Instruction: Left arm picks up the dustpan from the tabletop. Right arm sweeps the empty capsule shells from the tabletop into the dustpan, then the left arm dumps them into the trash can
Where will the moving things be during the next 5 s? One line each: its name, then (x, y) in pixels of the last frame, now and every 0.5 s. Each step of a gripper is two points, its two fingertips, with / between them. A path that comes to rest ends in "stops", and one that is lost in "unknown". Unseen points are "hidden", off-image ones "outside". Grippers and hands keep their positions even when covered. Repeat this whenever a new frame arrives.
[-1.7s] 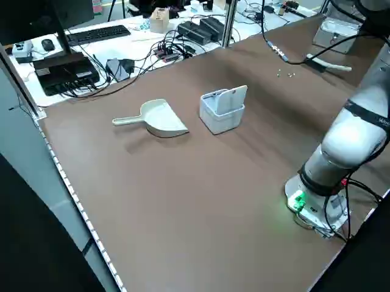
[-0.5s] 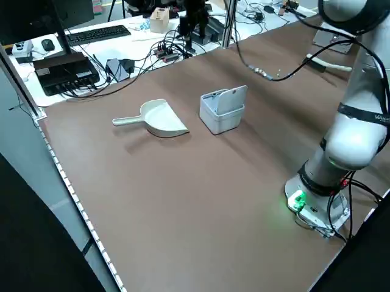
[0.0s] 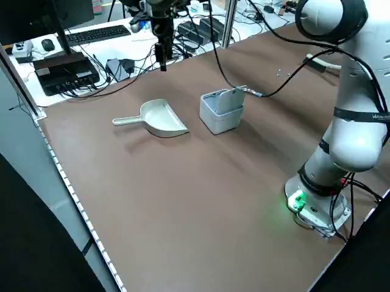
white dustpan: (157, 119) (157, 119) (157, 119) (157, 119) (157, 119) (157, 119) (157, 119) (156, 118) (155, 118) (154, 112) (159, 88)
left gripper: (163, 71)/(169, 59) (153, 88)/(158, 77) (143, 105)/(148, 95) (134, 121)/(138, 112) (132, 124)/(135, 116) (130, 125)/(132, 117) (127, 126)/(130, 118) (126, 125)/(128, 118) (124, 123)/(126, 116) (124, 117)/(126, 111) (127, 92)/(128, 86)
right gripper: outside outside outside (337, 38)/(344, 32) (336, 49)/(343, 42) (335, 55)/(343, 48) (335, 60)/(342, 53) (335, 61)/(342, 54) (335, 62)/(342, 55) (335, 63)/(342, 56) (335, 65)/(341, 59)

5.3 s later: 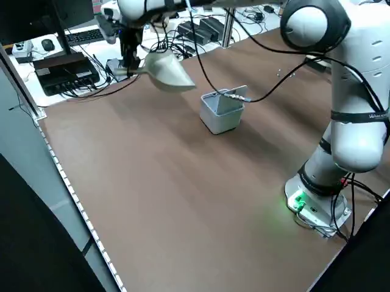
white dustpan: (162, 72) (179, 49) (206, 46) (233, 44) (247, 54) (259, 66) (262, 69) (265, 72) (267, 75) (270, 78) (272, 80)
white hand brush: (325, 65) (325, 65) (325, 65) (325, 65) (325, 65) (325, 65) (325, 65) (324, 66) (323, 59) (321, 52) (317, 50)
left gripper: (129, 76)/(130, 69) (147, 53)/(149, 47) (177, 49)/(179, 43) (208, 46)/(210, 40) (223, 55)/(226, 50) (238, 64)/(241, 60) (243, 67)/(246, 63) (248, 70)/(251, 65) (251, 73)/(253, 68) (253, 76)/(256, 72) (255, 78)/(258, 73)
right gripper: (335, 67)/(341, 60) (335, 70)/(341, 63) (335, 70)/(339, 64) (335, 69)/(338, 65) (335, 69)/(338, 65) (335, 69)/(338, 65) (335, 69)/(338, 65) (335, 69)/(338, 65) (333, 63)/(336, 59) (332, 55)/(334, 50) (326, 54)/(329, 49)

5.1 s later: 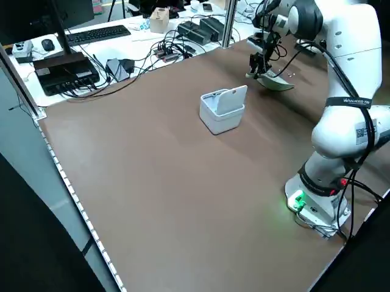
white hand brush: (316, 50) (311, 57) (306, 61) (304, 63) (301, 64) (300, 66) (300, 68) (299, 70) (297, 72) (295, 74) (293, 76)
right gripper: (325, 54)/(328, 49) (319, 61)/(321, 57) (315, 66)/(317, 62) (312, 67)/(314, 63) (310, 69)/(312, 64) (309, 70)/(310, 66) (309, 73)/(311, 68) (308, 75)/(310, 71) (306, 78)/(308, 73) (304, 80)/(306, 75) (301, 82)/(303, 77)

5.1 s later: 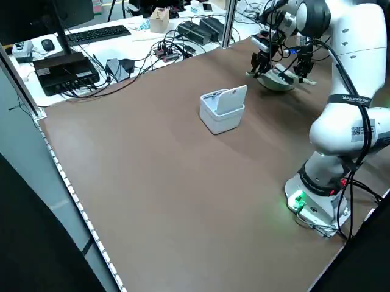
white dustpan: (274, 80) (274, 80) (274, 80) (274, 80) (272, 79) (271, 75) (270, 67) (268, 56) (263, 38) (245, 38) (228, 38)
white hand brush: (292, 77) (290, 76) (288, 76) (286, 76) (287, 70) (288, 68) hidden hidden hidden hidden (329, 58)
left gripper: (255, 78)/(258, 73) (255, 78)/(258, 73) (255, 78)/(258, 73) (255, 78)/(258, 73) (254, 77)/(257, 73) (253, 74)/(255, 70) (251, 68)/(253, 64) (248, 60)/(250, 56) (240, 48)/(242, 43) (220, 48)/(221, 43) (200, 48)/(201, 42)
right gripper: (300, 83)/(302, 78) (298, 83)/(300, 78) (296, 83)/(298, 79) (294, 83)/(296, 79) (295, 76)/(297, 72) (300, 67)/(302, 62) (309, 53)/(311, 49) (319, 45)/(321, 40) (330, 47)/(331, 43) (334, 54)/(336, 49) (338, 61)/(340, 56)

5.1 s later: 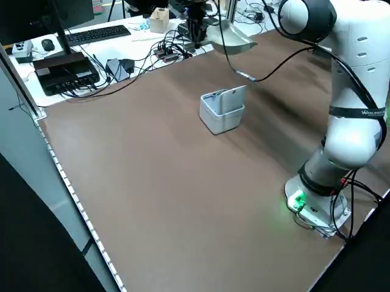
white dustpan: (226, 38) (212, 42) (209, 42) (207, 42) (204, 47) (202, 55) (200, 61) (201, 64) (202, 66) (207, 68) (211, 71)
white hand brush: (329, 58) (332, 62) (333, 65) stops
left gripper: (197, 48)/(198, 42) (179, 56)/(180, 49) (175, 58)/(176, 51) (172, 59)/(173, 53) (169, 62)/(170, 56) (167, 66)/(168, 60) (167, 66)/(167, 60) (169, 60)/(170, 54) (172, 54)/(174, 48) (180, 50)/(182, 44) (188, 46)/(191, 40)
right gripper: (338, 61)/(340, 57) (342, 66)/(343, 62) (343, 68)/(345, 64) (344, 71)/(346, 66) (345, 72)/(347, 68) (344, 73)/(348, 68) (343, 71)/(347, 65) (340, 64)/(346, 58) (337, 59)/(345, 54) outside outside

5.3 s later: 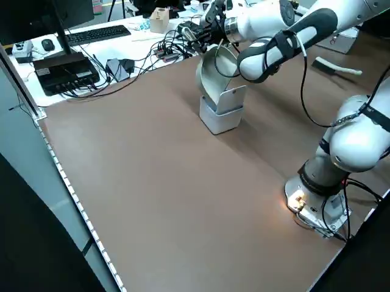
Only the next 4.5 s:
white dustpan: (213, 72) (214, 60) (208, 50) (199, 40) (181, 53) (170, 68) (166, 82) (162, 96) (160, 111) (158, 121)
left gripper: (193, 44)/(195, 38) (183, 41)/(186, 36) (173, 39)/(176, 34) (163, 37)/(164, 31) (147, 57)/(148, 51) (137, 76)/(139, 69) (133, 89)/(135, 83) (129, 103)/(131, 96) (127, 119)/(129, 113) (126, 130)/(128, 123)

